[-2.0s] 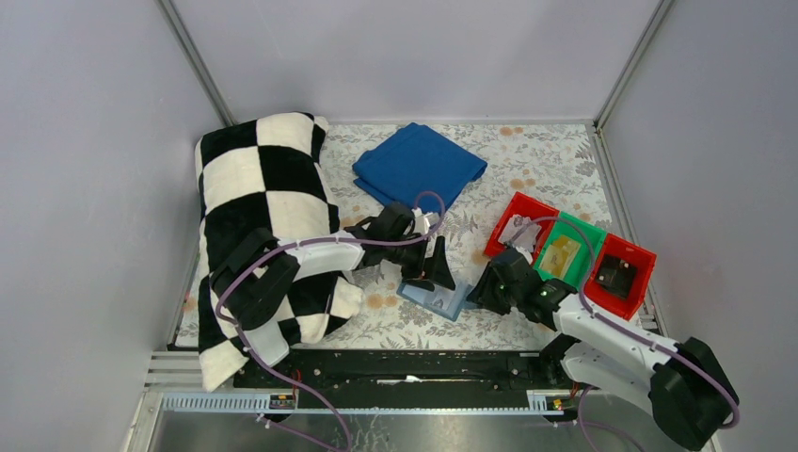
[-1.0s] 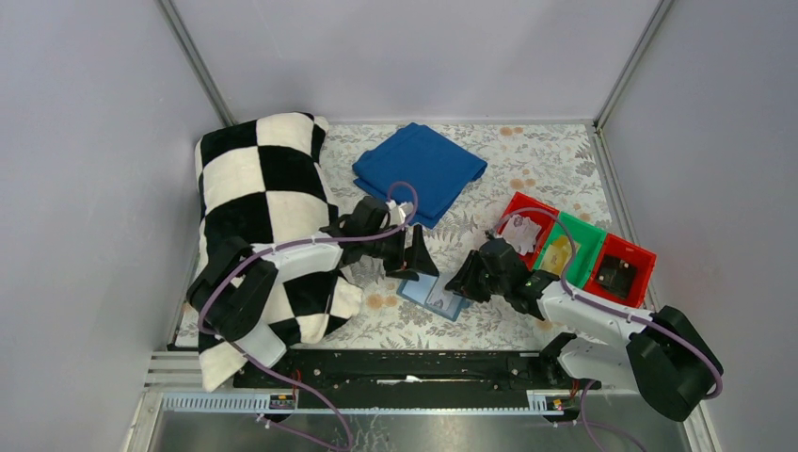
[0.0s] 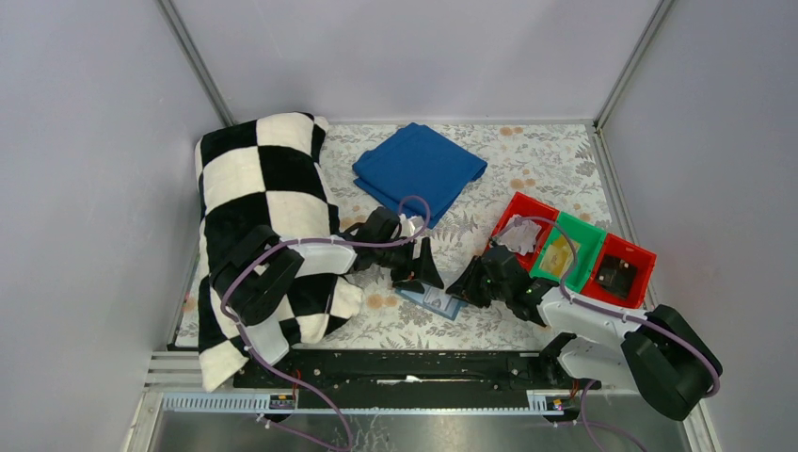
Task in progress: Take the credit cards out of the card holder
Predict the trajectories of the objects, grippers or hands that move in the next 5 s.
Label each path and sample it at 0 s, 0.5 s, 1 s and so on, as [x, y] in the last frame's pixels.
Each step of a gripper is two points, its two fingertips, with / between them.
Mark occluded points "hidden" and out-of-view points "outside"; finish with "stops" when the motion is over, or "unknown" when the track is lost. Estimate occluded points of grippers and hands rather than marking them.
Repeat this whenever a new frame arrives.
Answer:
robot's left gripper: [426, 291]/[444, 287] [421, 290]/[440, 287] [419, 295]/[437, 291] [424, 297]/[443, 293] [427, 288]/[446, 286] [423, 292]/[442, 290] [420, 291]/[437, 289] [420, 290]/[432, 288] [422, 289]/[432, 287] [426, 292]/[430, 290] [423, 288]/[423, 288]

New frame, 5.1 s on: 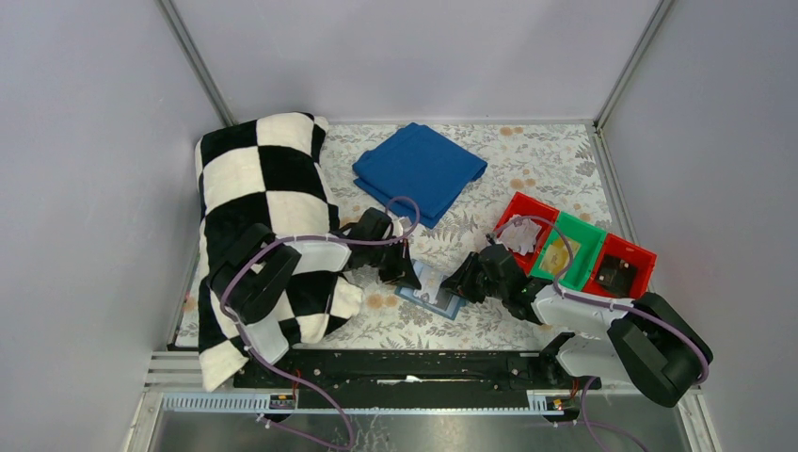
silver credit card: [428, 285] [417, 261] [421, 256] [420, 261] [421, 260] [455, 248] [516, 233] [517, 234] [519, 235] hidden [520, 234]
robot's left gripper: [420, 287]/[420, 287] [410, 263]/[410, 263] [416, 257]/[416, 257] [414, 260]/[414, 260] [413, 259]/[413, 259] [393, 253]/[412, 252] [390, 253]/[412, 253] [390, 263]/[412, 263] [393, 264]/[415, 262] [406, 277]/[428, 274] [409, 285]/[430, 281]
robot's right gripper: [442, 285]/[448, 289] [437, 281]/[453, 288] [425, 264]/[437, 271] [425, 263]/[429, 269] [425, 261]/[425, 261] [462, 226]/[462, 226] [521, 233]/[521, 233] [513, 232]/[520, 236] [516, 214]/[537, 227] [450, 279]/[466, 288] [449, 292]/[455, 295]

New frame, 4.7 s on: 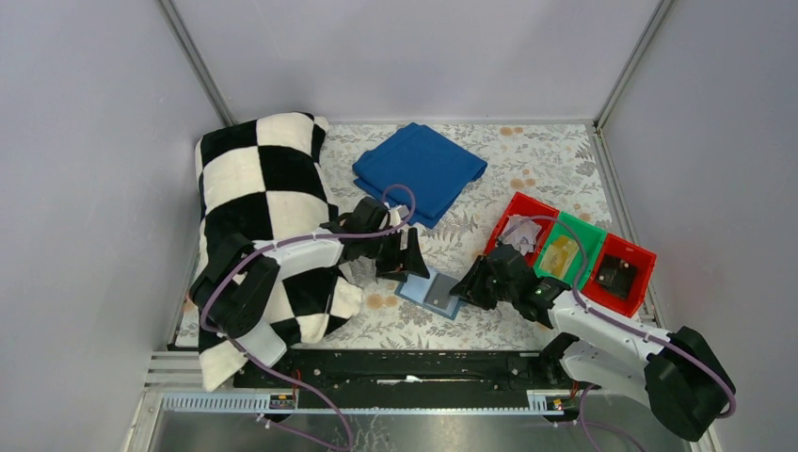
robot's left gripper: [408, 280]/[429, 276] [411, 286]/[430, 282] [404, 297]/[423, 293] [415, 281]/[433, 276] [406, 265]/[424, 259] [390, 256]/[409, 250] [395, 281]/[411, 271] [417, 286]/[432, 279] [416, 291]/[431, 285] stops
robot's right gripper: [451, 291]/[460, 296] [446, 292]/[451, 295] [442, 287]/[445, 289] [440, 285]/[444, 287] [428, 285]/[433, 286] [408, 277]/[415, 279] [415, 275]/[421, 278] [438, 281]/[442, 283] [438, 284]/[442, 286] stops

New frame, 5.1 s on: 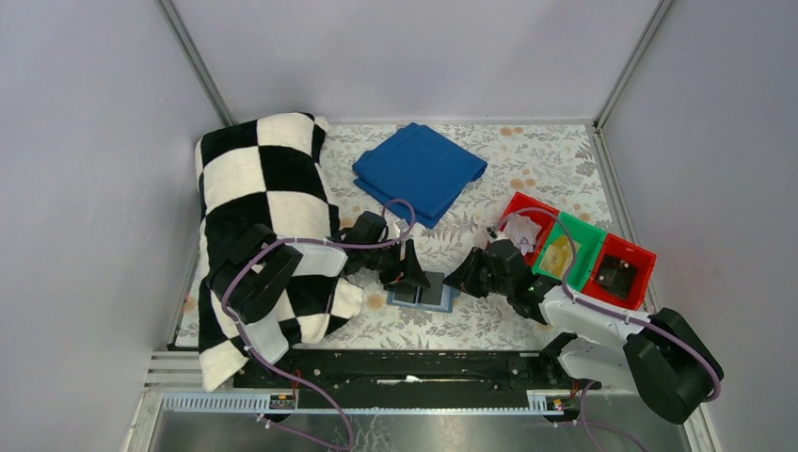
black credit card: [431, 288] [430, 288] [429, 288] [428, 287] [416, 285] [408, 268] [417, 265] [421, 258] [425, 256] hidden hidden
robot's left gripper: [416, 291]/[430, 286] [416, 291]/[430, 286] [416, 291]/[429, 286] [418, 290]/[426, 286] [421, 289]/[421, 289] [405, 269]/[405, 269] [412, 264]/[412, 264] [417, 257]/[417, 257] [416, 259]/[418, 258] [399, 247]/[413, 246] [395, 255]/[410, 254]
robot's right gripper: [445, 280]/[449, 282] [440, 285]/[444, 287] [437, 284]/[442, 285] [435, 283]/[439, 285] [435, 284]/[439, 285] [435, 281]/[446, 286] [424, 260]/[438, 267] [424, 255]/[427, 260] [426, 258]/[426, 258] [513, 219]/[513, 219] [607, 242]/[607, 242]

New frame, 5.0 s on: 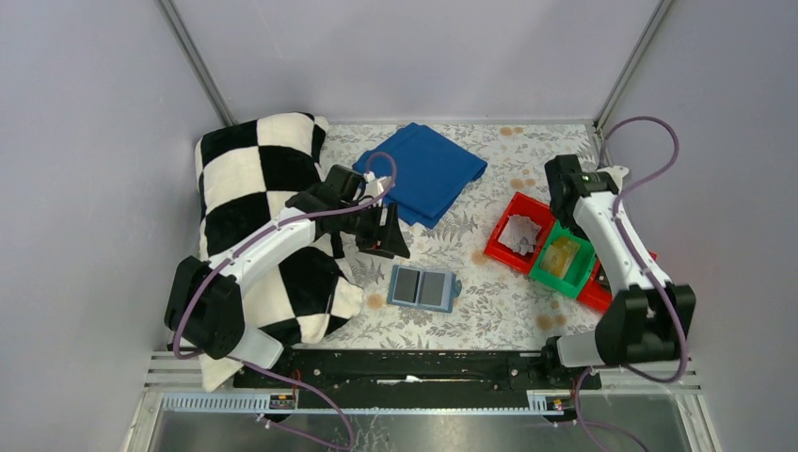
robot's left gripper: [395, 255]/[410, 255] [392, 260]/[407, 260] [392, 261]/[406, 261] [392, 262]/[407, 262] [392, 262]/[407, 262] [390, 264]/[406, 263] [390, 262]/[405, 262] [389, 262]/[405, 261] [391, 281]/[407, 278] [393, 286]/[409, 282] [393, 288]/[409, 283]
robot's right gripper: [608, 242]/[608, 242] [622, 253]/[622, 253] [624, 263]/[624, 263] [628, 264]/[631, 264] [626, 265]/[630, 265] [621, 267]/[632, 267] [603, 243]/[615, 247] [509, 228]/[524, 232] [434, 289]/[447, 292] [431, 288]/[445, 293] [426, 285]/[439, 290]

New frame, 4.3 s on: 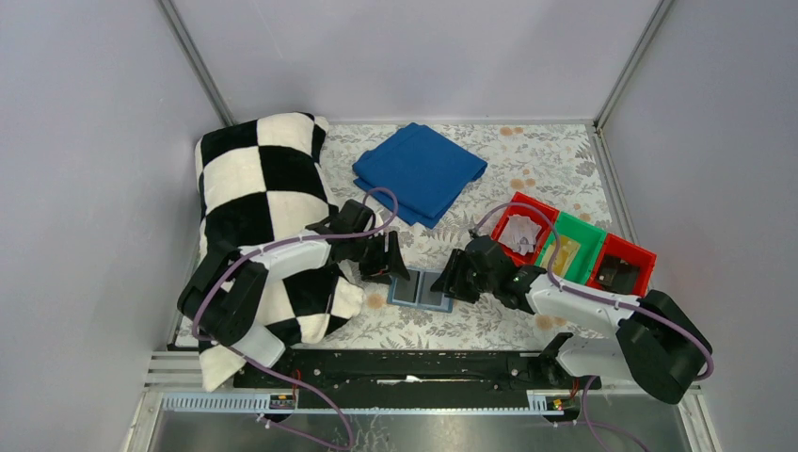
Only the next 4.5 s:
robot's left gripper: [393, 282]/[409, 278] [392, 288]/[409, 284] [386, 281]/[404, 278] [374, 257]/[392, 253] [410, 280]/[424, 277] [413, 290]/[425, 287] stops
robot's right gripper: [432, 288]/[445, 293] [428, 287]/[441, 291] [417, 281]/[430, 285] [395, 278]/[408, 281] [442, 281]/[450, 284] [439, 285]/[446, 288] stops

